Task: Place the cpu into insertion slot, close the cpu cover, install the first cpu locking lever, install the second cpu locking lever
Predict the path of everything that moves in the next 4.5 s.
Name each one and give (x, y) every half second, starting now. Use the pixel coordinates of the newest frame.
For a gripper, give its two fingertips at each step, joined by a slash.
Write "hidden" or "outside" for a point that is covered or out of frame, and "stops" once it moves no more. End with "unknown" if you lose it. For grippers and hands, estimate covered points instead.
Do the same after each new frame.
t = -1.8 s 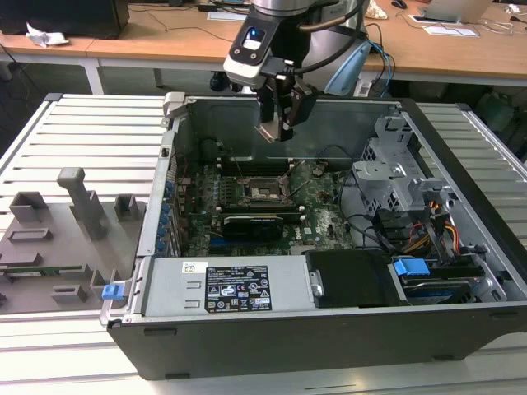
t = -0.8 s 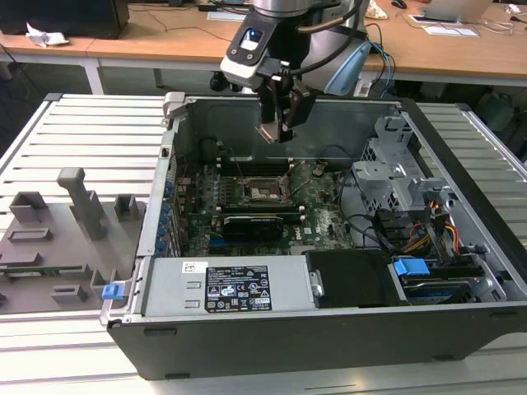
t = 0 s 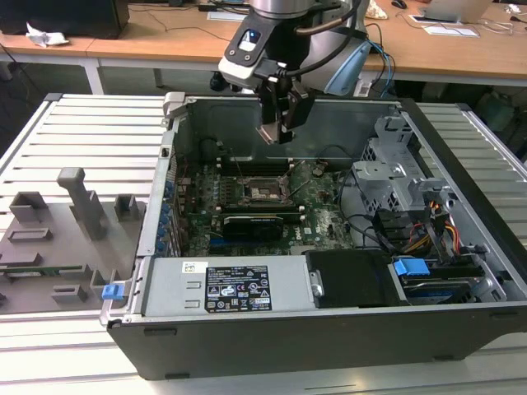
silver CPU chip: (274, 132) (275, 133) (275, 136) (275, 140) (275, 142) (276, 144) (276, 146) (276, 147) stops
gripper: (283, 144)/(270, 128) (283, 145)/(270, 129) (282, 148)/(270, 132) (280, 153)/(272, 136) (280, 154)/(272, 137) (279, 156)/(273, 139) (279, 158)/(273, 141) (278, 159)/(273, 142) (277, 162)/(274, 144) (277, 164)/(274, 147)

